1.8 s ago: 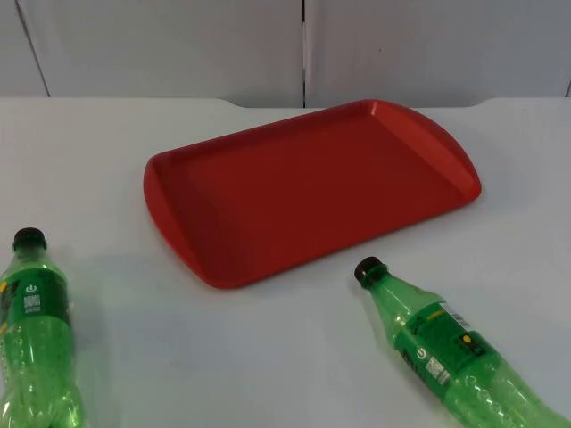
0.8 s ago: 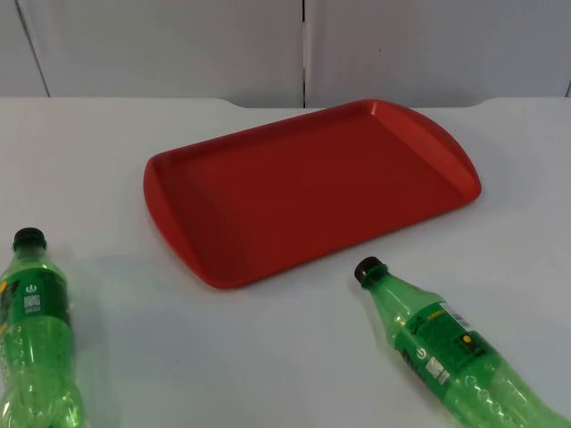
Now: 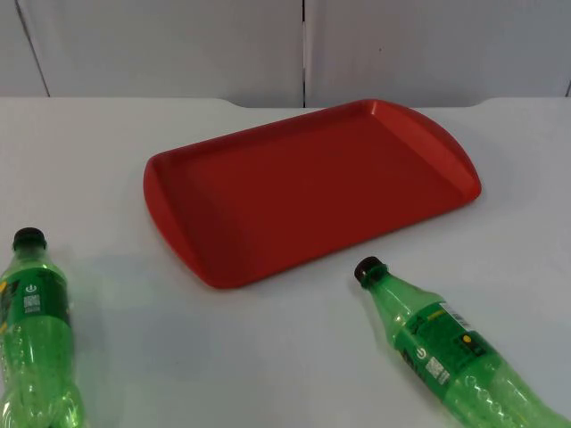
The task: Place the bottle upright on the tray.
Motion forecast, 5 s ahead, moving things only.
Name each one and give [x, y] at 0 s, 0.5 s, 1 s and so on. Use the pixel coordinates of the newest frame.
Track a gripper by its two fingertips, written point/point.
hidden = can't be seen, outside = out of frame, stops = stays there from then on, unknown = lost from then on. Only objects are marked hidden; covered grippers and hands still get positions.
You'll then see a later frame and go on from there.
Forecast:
green plastic bottle: [37, 337] [37, 337] [37, 337] [37, 337] [37, 337] [37, 337] [37, 337] [36, 339] [35, 342] [33, 281] [61, 142]
robot's left gripper: outside outside outside outside/[27, 262] outside/[70, 267] outside/[77, 293] outside/[80, 303] [7, 324]/[68, 309] [10, 322]/[64, 310] [12, 263]/[66, 253] [17, 71]/[70, 60]

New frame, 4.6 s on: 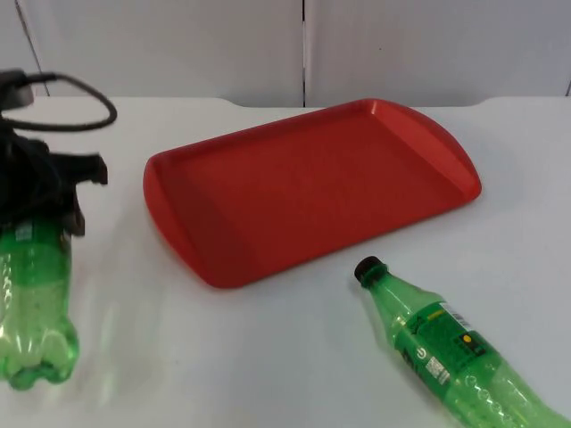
green plastic bottle: [33, 266] [68, 111] [133, 11] [171, 11] [187, 27] [199, 61] [212, 95] [218, 110] [216, 113] stops
robot's left gripper: [15, 235]/[69, 224] [17, 35]/[70, 23] outside outside outside outside/[238, 3] [214, 53]/[248, 67] [219, 67]/[252, 82] [216, 65]/[259, 86] [213, 65]/[264, 90] [204, 86]/[259, 113]

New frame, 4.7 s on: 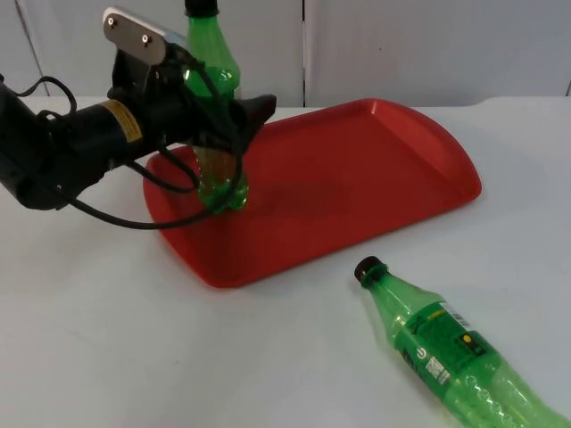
robot's left gripper: [212, 77]/[265, 104] [196, 87]/[252, 113] [157, 88]/[222, 109] outside outside outside outside stops

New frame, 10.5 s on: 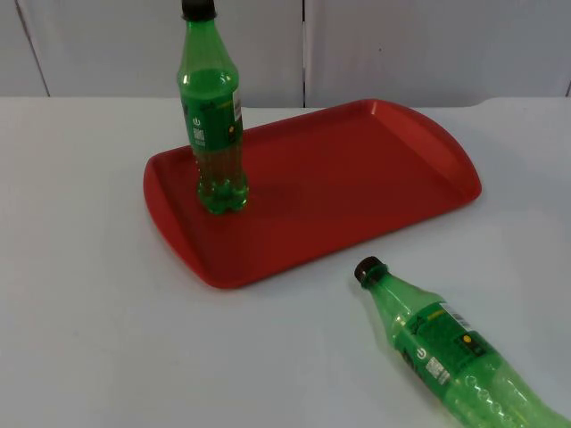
green plastic bottle: [459, 357] [459, 357] [459, 357] [459, 357] [459, 357] [458, 357] [457, 358] [459, 360] [463, 363] [467, 325] [470, 123]
robot's right gripper: outside outside [524, 280]/outside [438, 297]/[514, 259] [410, 332]/[485, 295] [393, 355]/[464, 319] [395, 375]/[456, 338] [405, 367]/[442, 345] [407, 370]/[444, 347] [418, 365]/[454, 340] [404, 117]/[446, 96]

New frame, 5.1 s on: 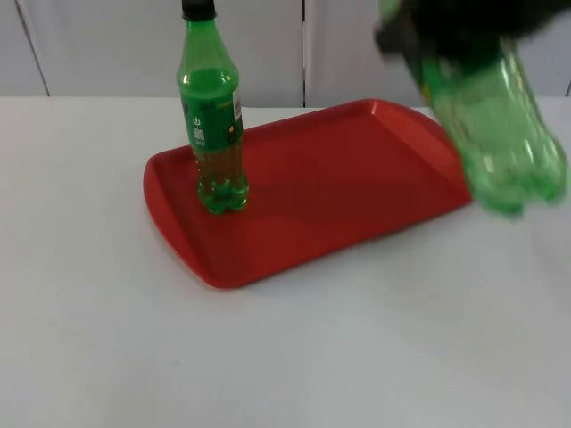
green plastic bottle: [471, 82] hidden hidden [433, 16] [397, 28] [382, 45] [367, 61] [368, 70] [374, 82] [367, 86] [360, 87]
robot's right gripper: [391, 26]/[436, 5] outside outside outside outside [336, 22]/[367, 10] [335, 40]/[365, 26] [352, 38]/[384, 28] [350, 60]/[381, 51] [330, 70]/[373, 51] [328, 70]/[377, 50]

